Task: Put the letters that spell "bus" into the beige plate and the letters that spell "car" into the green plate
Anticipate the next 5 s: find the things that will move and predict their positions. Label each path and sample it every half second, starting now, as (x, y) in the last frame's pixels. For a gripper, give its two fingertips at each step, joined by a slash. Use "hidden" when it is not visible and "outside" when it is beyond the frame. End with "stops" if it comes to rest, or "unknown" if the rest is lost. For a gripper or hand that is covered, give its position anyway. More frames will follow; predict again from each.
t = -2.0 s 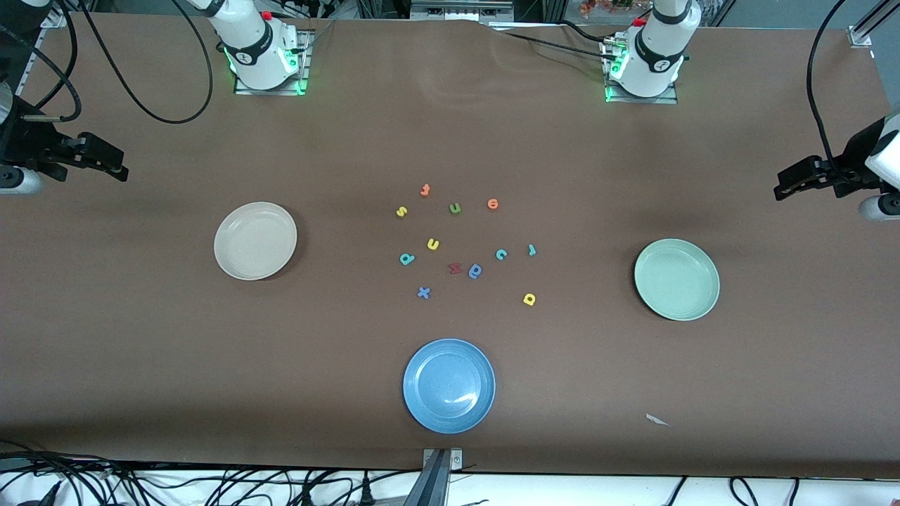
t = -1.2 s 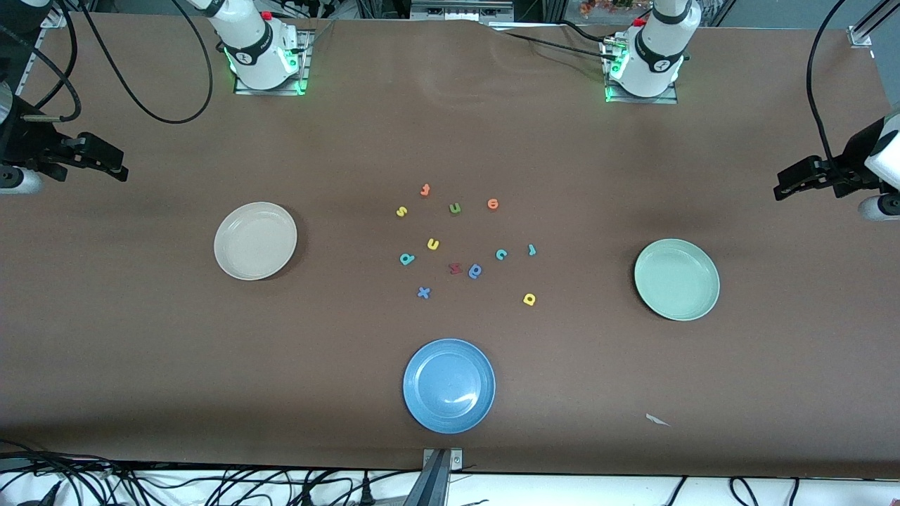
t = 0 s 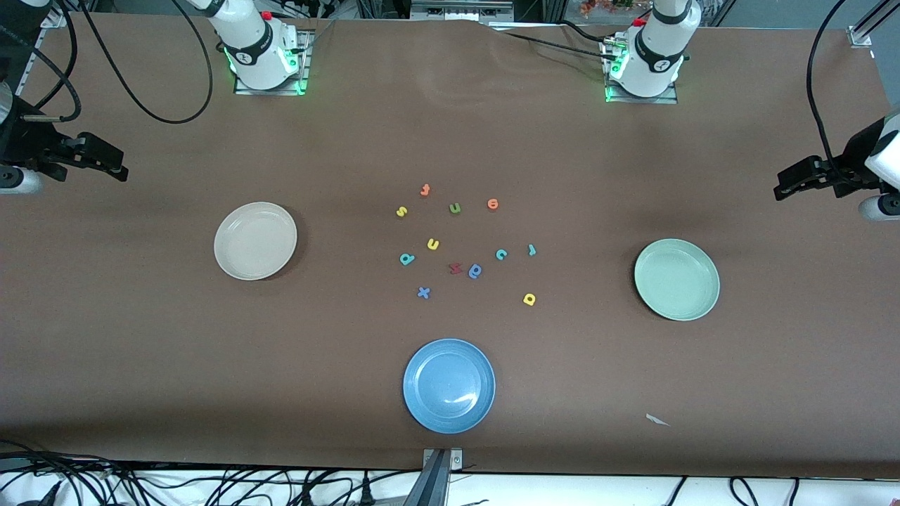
robot's left gripper: (778, 195)/(834, 192) (778, 195)/(834, 192) (778, 195)/(834, 192) (778, 195)/(834, 192) (778, 195)/(834, 192) (778, 195)/(834, 192) (778, 195)/(834, 192) (776, 196)/(832, 194) (704, 226)/(754, 223) (620, 251)/(664, 243) (568, 250)/(606, 240)
robot's right gripper: (68, 177)/(124, 177) (68, 177)/(124, 177) (68, 177)/(124, 177) (68, 177)/(124, 177) (68, 177)/(124, 177) (68, 177)/(124, 177) (68, 177)/(124, 177) (101, 183)/(157, 180) (215, 231)/(261, 223) (306, 253)/(346, 257) (362, 257)/(392, 277)

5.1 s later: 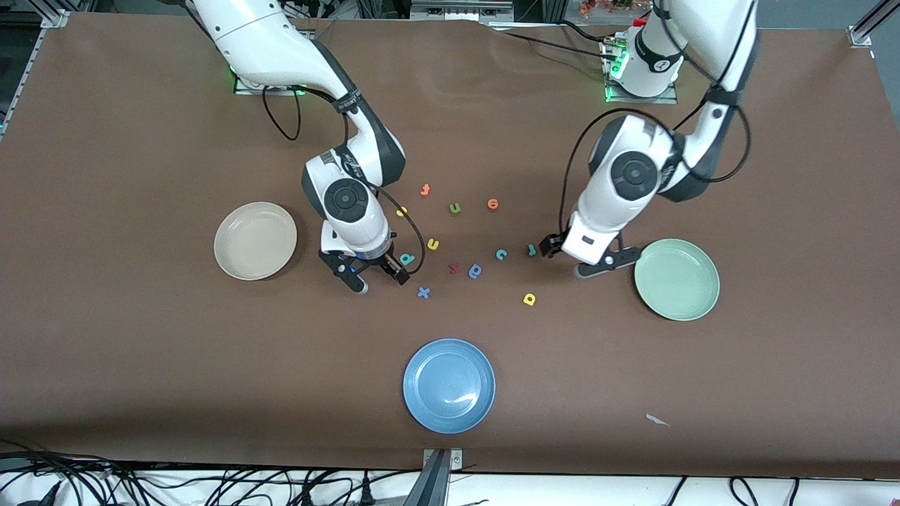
robot's left gripper: (550, 254)/(586, 243) (519, 259)/(553, 248) (517, 255)/(545, 246) (522, 254)/(541, 248) (526, 253)/(538, 249) (529, 252)/(535, 250) (536, 254)/(543, 252) (598, 267)/(605, 265) (661, 272)/(668, 272) (660, 273)/(681, 273) (614, 298)/(652, 289)
robot's right gripper: (373, 254)/(398, 278) (386, 247)/(405, 275) (394, 245)/(413, 270) (404, 256)/(412, 267) (397, 262)/(404, 270) (323, 263)/(333, 270) (261, 248)/(271, 252) (251, 237)/(269, 244) (261, 232)/(297, 247) (340, 222)/(374, 237) (380, 212)/(407, 227)

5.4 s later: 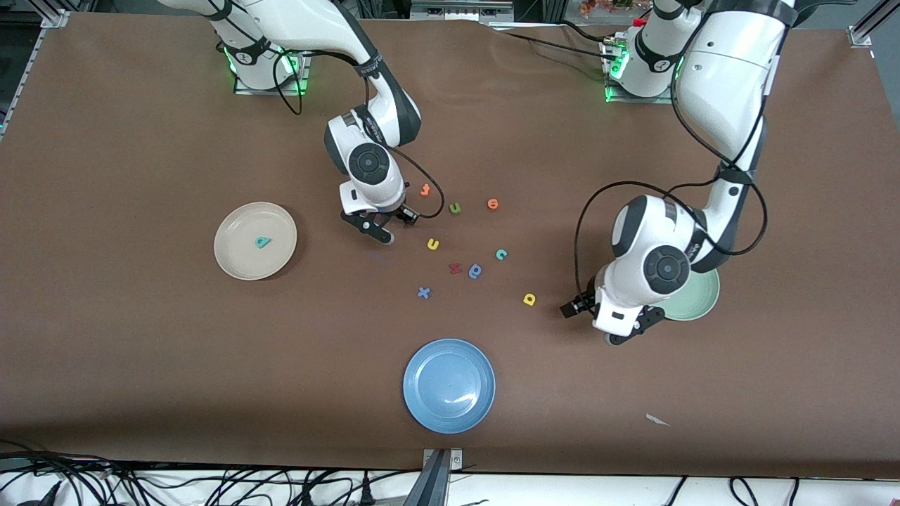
robot's left gripper: (569, 308)/(602, 290) (538, 321)/(561, 293) (517, 324)/(534, 293) (519, 318)/(534, 289) (520, 311)/(532, 290) (523, 308)/(533, 291) (525, 304)/(531, 294) (531, 300)/(537, 291) (581, 289)/(590, 282) (642, 280)/(653, 275) (666, 259)/(678, 258)
robot's right gripper: (385, 209)/(406, 220) (394, 208)/(410, 219) (399, 213)/(405, 217) (342, 220)/(350, 224) (258, 232)/(266, 234) (237, 234)/(245, 235) (237, 234)/(245, 235) (236, 234)/(250, 237) (234, 233)/(271, 240) (280, 229)/(317, 241) (306, 226)/(342, 241)

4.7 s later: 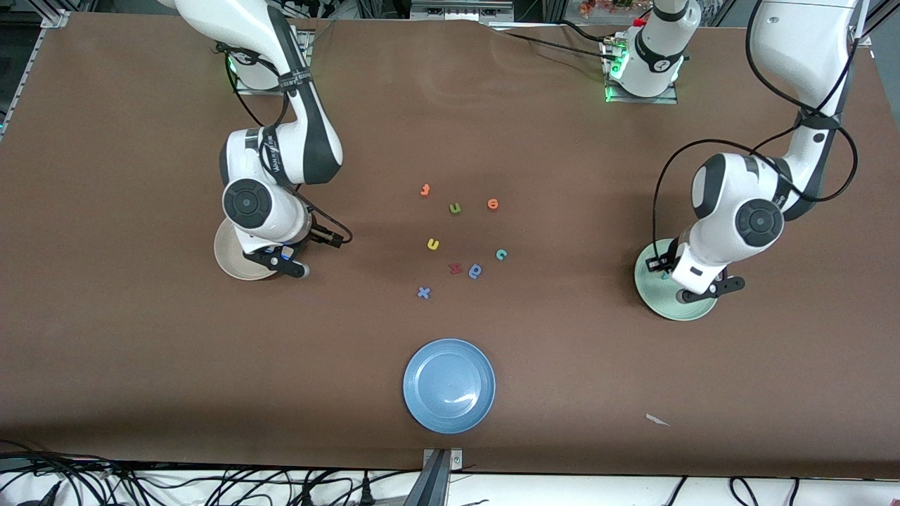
yellow letter u: (433, 245) (433, 245) (433, 245) (433, 245) hidden (433, 245) (433, 245) (433, 245) hidden hidden (263, 252)
robot's left gripper: (655, 268)/(666, 265) (669, 259)/(687, 259) (634, 264)/(673, 264) (551, 259)/(588, 255) (518, 267)/(553, 261) (498, 256)/(532, 249) (493, 255)/(525, 250) (494, 253)/(518, 249) (494, 257)/(514, 252) stops
robot's right gripper: (295, 226)/(331, 240) (308, 227)/(343, 242) (311, 226)/(346, 243) (345, 224)/(376, 244) (402, 227)/(425, 246) (416, 234)/(437, 251) (421, 236)/(437, 248) (424, 240)/(431, 245) (345, 244)/(355, 249) (266, 245)/(276, 247) (250, 243)/(282, 246)

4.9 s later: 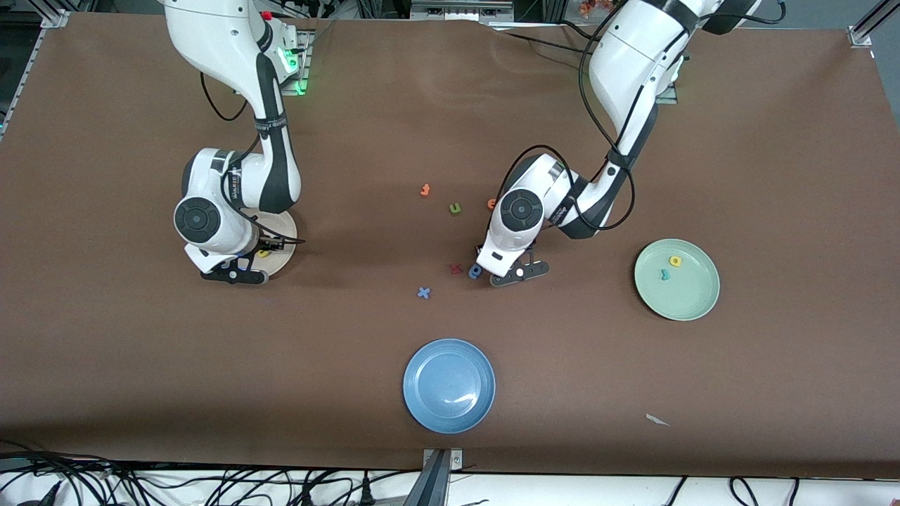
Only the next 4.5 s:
robot's left gripper: (495, 255)/(510, 251) (496, 254)/(507, 251) (502, 256)/(513, 253) (554, 271)/(565, 269) (643, 282)/(655, 280) (678, 274)/(693, 275) (685, 281)/(726, 282) (720, 273)/(765, 272) (764, 239)/(813, 235) (766, 209)/(820, 208)
robot's right gripper: (251, 244)/(274, 247) (223, 240)/(267, 242) (197, 224)/(244, 224) (187, 222)/(235, 216) (145, 187)/(197, 188) (74, 160)/(130, 159) (78, 175)/(134, 175) (82, 175)/(138, 174) (83, 183)/(140, 180) (73, 182)/(130, 181)

